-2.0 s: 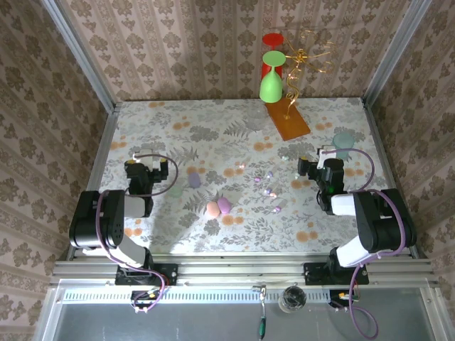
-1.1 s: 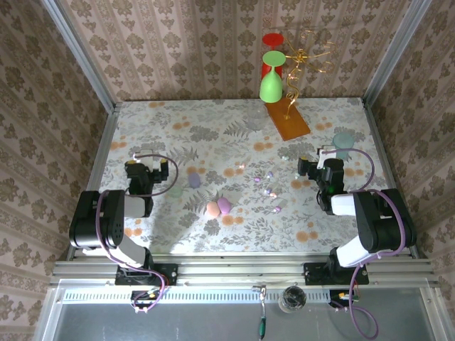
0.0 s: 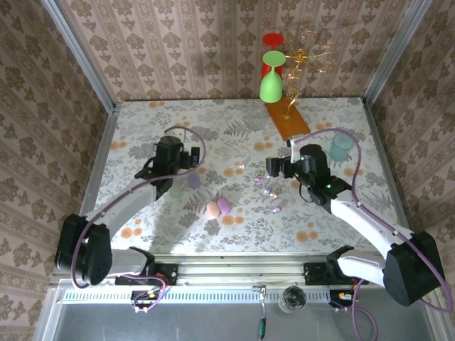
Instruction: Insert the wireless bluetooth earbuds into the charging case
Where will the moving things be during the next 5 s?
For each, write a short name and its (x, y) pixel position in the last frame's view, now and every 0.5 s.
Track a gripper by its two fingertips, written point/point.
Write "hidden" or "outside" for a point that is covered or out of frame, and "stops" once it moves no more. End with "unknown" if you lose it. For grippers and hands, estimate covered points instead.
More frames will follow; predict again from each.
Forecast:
lavender charging case: (194, 180) hidden (194, 180) (197, 177) (201, 173) (207, 169) hidden (233, 171) (238, 173) (239, 165) (242, 153)
robot's left gripper: (166, 146)/(192, 148) (179, 175)/(200, 174) (188, 174)/(203, 171) (190, 179)/(200, 176) (188, 175)/(196, 170) (205, 163)/(214, 160) (222, 163)/(227, 170) (235, 169)/(238, 179) (239, 170)/(241, 180) (234, 158)/(243, 181) (228, 151)/(237, 173)
robot's right gripper: (270, 158)/(295, 152) (254, 174)/(276, 166) (250, 176)/(272, 168) (249, 175)/(271, 167) (242, 175)/(262, 169) (235, 169)/(253, 168) (247, 157)/(262, 161) (237, 171)/(247, 172) (234, 174)/(238, 175) (240, 163)/(242, 164) (246, 149)/(246, 151)

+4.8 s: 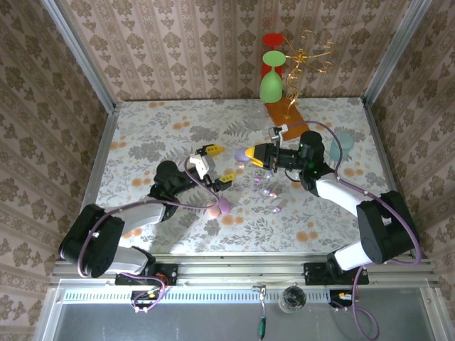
lavender charging case: (242, 155) (241, 150) (240, 152) (238, 153) (237, 157) (236, 166) (233, 169) (232, 170) (231, 170) (227, 167) (226, 166)
robot's left gripper: (225, 150)/(236, 172) (234, 148)/(241, 168) (239, 149)/(243, 163) (239, 151)/(243, 163) (240, 154)/(243, 164) (237, 166)/(238, 175) (235, 170)/(236, 179) (233, 171)/(235, 180) (234, 173)/(235, 182) (228, 168)/(230, 176) (226, 167)/(228, 176)
robot's right gripper: (246, 153)/(246, 156) (245, 148)/(244, 151) (243, 150)/(242, 153) (242, 153)/(241, 155) (242, 151)/(240, 158) (247, 147)/(254, 146) (235, 179)/(247, 158) (235, 171)/(250, 151) (236, 166)/(251, 146) (254, 158)/(272, 147) (272, 169)/(284, 172)

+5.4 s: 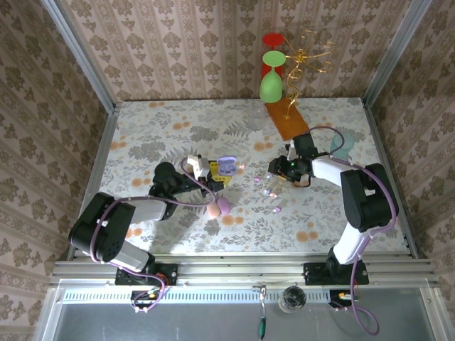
lavender earbud: (269, 175) (269, 176) (268, 177) (266, 178) (262, 179) (259, 181) (257, 182) (257, 183) hidden hidden hidden
robot's right gripper: (270, 170)/(278, 174) (267, 168)/(273, 171) (265, 171)/(270, 174) (264, 173)/(268, 175) (262, 175)/(266, 177) (260, 176)/(264, 178) (258, 178)/(262, 180) (257, 180)/(261, 181) (263, 178)/(268, 178) (257, 161)/(261, 159) (236, 165)/(239, 161)

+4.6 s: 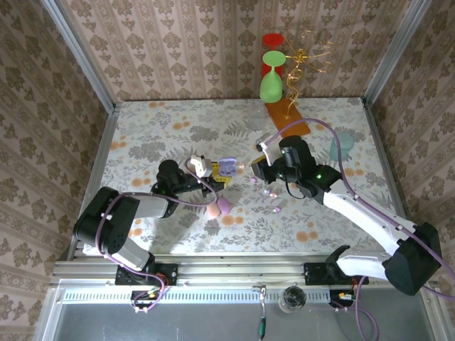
robot's right gripper: (252, 164)/(256, 161) (233, 166)/(236, 163) (233, 170)/(236, 166) (232, 172)/(235, 168) (230, 175)/(238, 164) (253, 159)/(267, 153) (269, 178)/(279, 181) (265, 186)/(274, 189) (263, 187)/(269, 189) stops

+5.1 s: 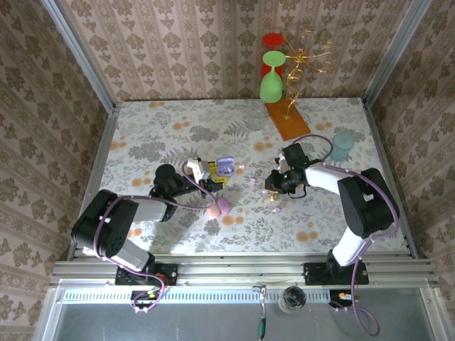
lavender charging case: (225, 167) (228, 166) (232, 166) (234, 166) (234, 166) (234, 167) (233, 169) (232, 169) (232, 165) (232, 158) (232, 158)
lavender earbud: (228, 170) (232, 168) (236, 168) hidden hidden hidden (237, 170) hidden hidden hidden hidden
lavender earbud: (264, 191) (255, 173) (240, 172) (233, 170) (230, 170) (230, 171) (231, 172) hidden hidden hidden hidden
robot's left gripper: (226, 168)/(229, 177) (228, 167)/(232, 174) (232, 167)/(236, 174) (234, 166)/(238, 174) (234, 167)/(239, 174) (234, 167)/(239, 174) (232, 169)/(236, 176) (232, 170)/(236, 178) (230, 166)/(235, 173) (232, 157)/(236, 165) (233, 155)/(237, 163)
robot's right gripper: (266, 187)/(269, 188) (257, 169)/(260, 169) (240, 167)/(243, 167) (235, 167)/(238, 166) (233, 166)/(237, 166) (231, 166)/(238, 165) (239, 161)/(249, 159) (230, 158)/(245, 155) (241, 156)/(252, 159) (233, 152)/(237, 158) (234, 153)/(235, 156)

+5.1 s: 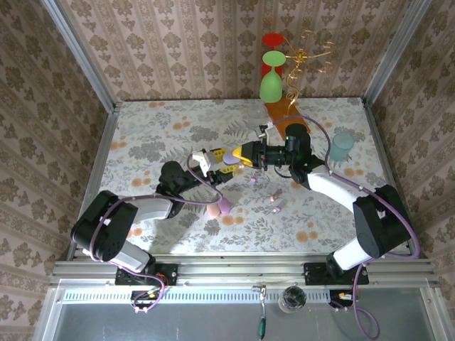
lavender charging case: (232, 158) (248, 156) (247, 153) (247, 152) (247, 152) (247, 152) (247, 152) (247, 152) (247, 152) (247, 152) hidden
mint green charging case: hidden hidden hidden hidden (175, 190) (175, 190) (174, 191) (179, 182) (186, 168) (192, 160) (197, 160)
robot's left gripper: (232, 154)/(237, 164) (219, 155)/(233, 176) (196, 165)/(219, 176) (162, 177)/(187, 173) (153, 190)/(171, 178) (160, 192)/(172, 180) (166, 195)/(174, 184) (167, 193)/(173, 186) (173, 166)/(177, 160) (189, 156)/(193, 150) (193, 158)/(197, 152)
robot's right gripper: (235, 153)/(236, 156) (251, 159)/(254, 162) (248, 149)/(251, 152) (251, 146)/(263, 152) (247, 150)/(261, 154) (247, 152)/(261, 155) (247, 154)/(262, 157) (247, 155)/(262, 158) (225, 161)/(237, 161) (204, 167)/(215, 162) (198, 165)/(207, 160)

